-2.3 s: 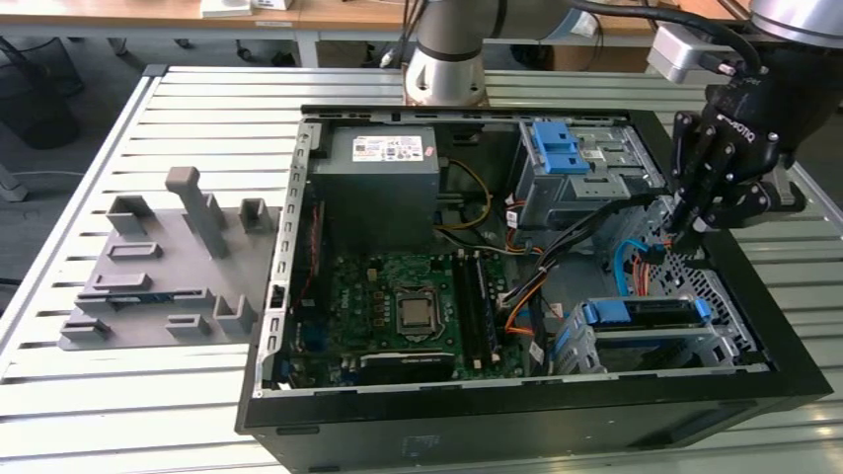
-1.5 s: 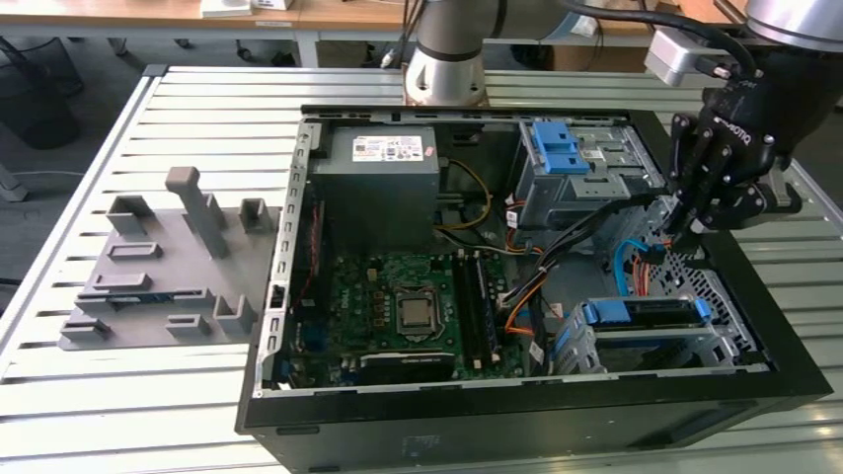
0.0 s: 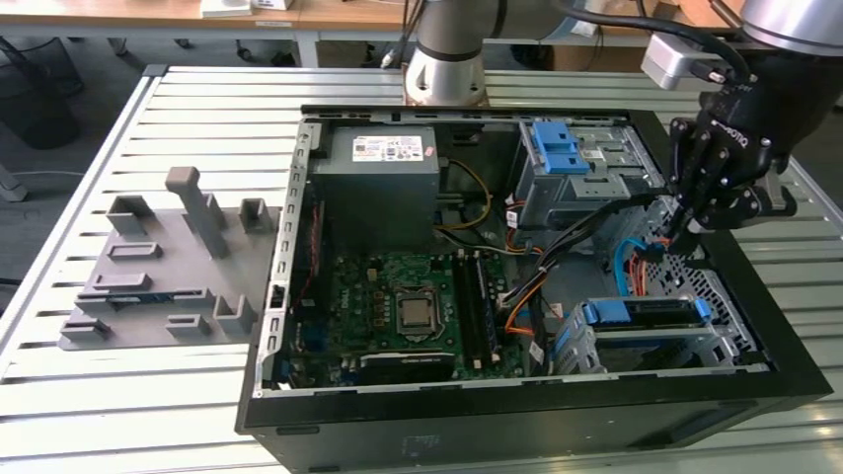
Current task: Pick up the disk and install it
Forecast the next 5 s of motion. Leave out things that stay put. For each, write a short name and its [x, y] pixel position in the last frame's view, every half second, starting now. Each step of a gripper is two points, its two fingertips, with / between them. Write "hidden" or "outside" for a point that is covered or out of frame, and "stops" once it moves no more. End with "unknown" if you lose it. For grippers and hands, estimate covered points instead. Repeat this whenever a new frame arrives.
gripper: [678, 238]/[681, 243] [679, 242]/[682, 247] [680, 248]/[684, 253] [683, 254]/[686, 259] [682, 257]/[686, 262] [679, 257]/[683, 262] [681, 261]/[685, 266] [684, 267]/[688, 273] [685, 270]/[689, 276] stops

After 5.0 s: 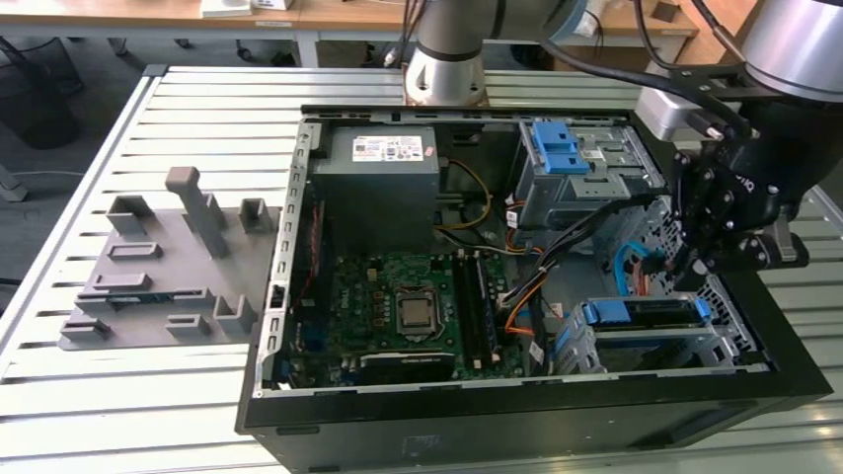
gripper: [684, 274]/[687, 280] [682, 275]/[686, 281] [684, 277]/[687, 283] [684, 280]/[688, 286] [683, 281]/[687, 287] [677, 282]/[681, 288] [672, 278]/[675, 284] [670, 282]/[674, 288] stops

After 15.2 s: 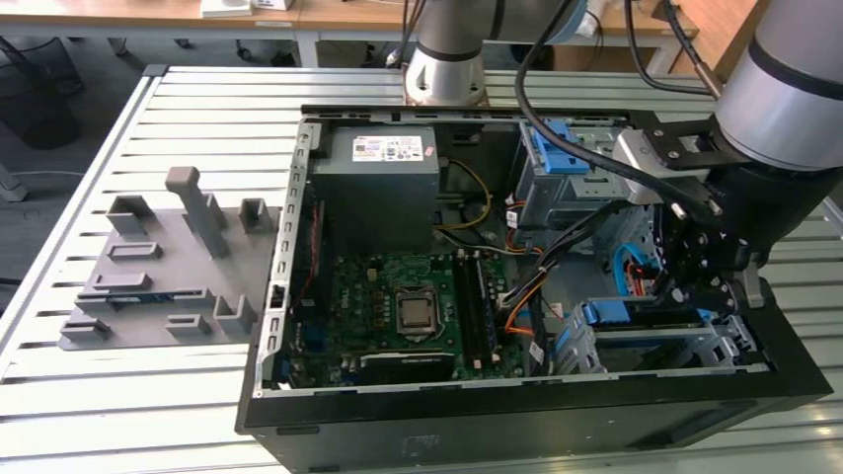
gripper: [664, 295]/[667, 302] [663, 295]/[666, 302] [662, 291]/[669, 305] [664, 288]/[671, 302] [668, 294]/[668, 294] [668, 294]/[668, 294] [668, 294]/[668, 294] [668, 294]/[668, 294] [671, 290]/[671, 291] [676, 284]/[676, 285] [674, 281]/[674, 282]

